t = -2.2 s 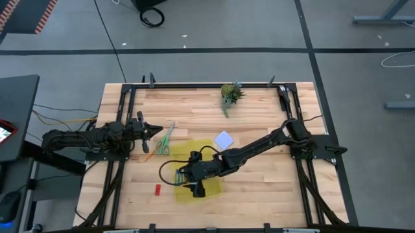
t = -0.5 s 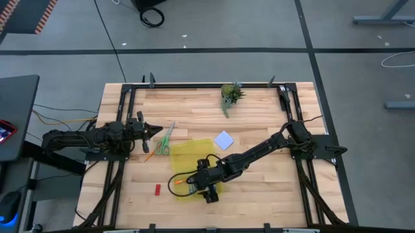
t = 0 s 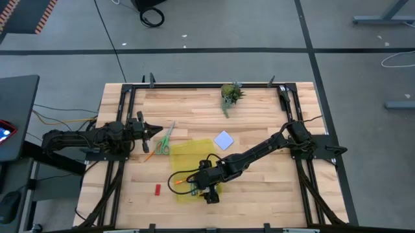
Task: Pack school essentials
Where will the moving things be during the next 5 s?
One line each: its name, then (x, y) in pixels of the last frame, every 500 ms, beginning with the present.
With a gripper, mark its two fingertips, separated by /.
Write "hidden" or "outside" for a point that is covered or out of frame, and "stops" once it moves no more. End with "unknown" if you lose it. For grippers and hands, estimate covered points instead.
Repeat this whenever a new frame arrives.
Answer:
robot's left gripper: (163, 127)/(163, 128) (162, 127)/(163, 128) (162, 127)/(163, 128) (162, 127)/(163, 127) (163, 129)/(163, 129) (162, 130)/(163, 130) (162, 130)/(162, 131) (163, 129)/(163, 130) (153, 131)/(161, 134) (154, 135)/(165, 137) (158, 135)/(167, 136)
robot's right gripper: (200, 197)/(198, 180) (202, 195)/(199, 177) (199, 193)/(198, 174) (200, 168)/(203, 149) (212, 143)/(218, 124) (228, 128)/(237, 110) (239, 115)/(250, 98) (254, 106)/(265, 91) (255, 108)/(267, 94) stops

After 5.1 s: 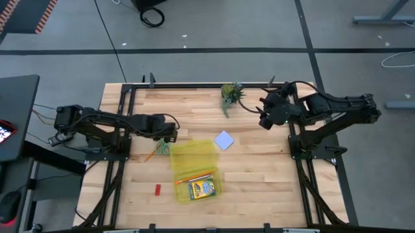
green scissors: (165, 140) (165, 140) (165, 140) (165, 141) (165, 141) (166, 142) (166, 142) (165, 141) (164, 140) (169, 138) (176, 144)
robot's left gripper: (159, 133)/(168, 135) (160, 134)/(168, 136) (162, 137)/(169, 139) (163, 140)/(169, 142) (164, 140)/(169, 142) (166, 140)/(170, 142) (166, 139)/(171, 141) (166, 138)/(170, 141) (165, 137)/(169, 139) (171, 134)/(175, 136) (180, 137)/(183, 140)

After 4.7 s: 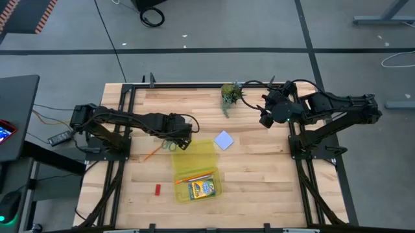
green scissors: (172, 137) (178, 148) (187, 167) (192, 181) stops
robot's left gripper: (175, 133)/(179, 136) (183, 144)/(186, 148) (193, 163)/(196, 168) (193, 175)/(196, 180) (192, 176)/(195, 181) (193, 175)/(195, 181) (192, 173)/(195, 181) (194, 171)/(197, 178) (192, 166)/(193, 172) (184, 159)/(185, 163) (177, 154)/(178, 157)

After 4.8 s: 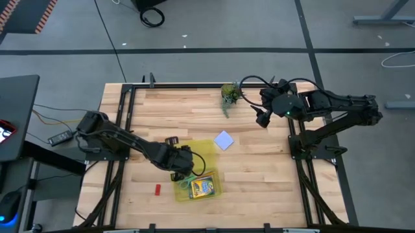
robot's left gripper: (181, 156)/(181, 159) (173, 152)/(173, 155) (166, 149)/(166, 151) (161, 147)/(161, 148) (158, 143)/(159, 144) (152, 140)/(155, 143) (156, 141)/(159, 145) (161, 137)/(164, 141) (163, 141)/(166, 145) (163, 145)/(164, 147) (164, 146)/(164, 146)

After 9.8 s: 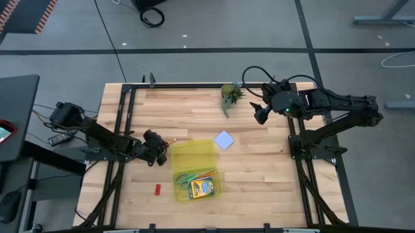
robot's left gripper: (166, 144)/(167, 145) (168, 145)/(168, 145) (171, 146)/(171, 146) (172, 146)/(172, 146) (168, 146)/(168, 148) (166, 151)/(167, 154) (166, 153)/(168, 156) (167, 148)/(169, 153) (166, 147)/(168, 152) (164, 147)/(166, 151) (162, 151)/(162, 151)
robot's right gripper: (250, 103)/(261, 90) (250, 104)/(261, 91) (250, 104)/(261, 91) (248, 107)/(258, 94) (225, 125)/(231, 110) (207, 128)/(211, 114) (196, 130)/(199, 116) (188, 127)/(189, 112) (187, 125)/(189, 111) (186, 129)/(186, 114) (181, 125)/(182, 109)

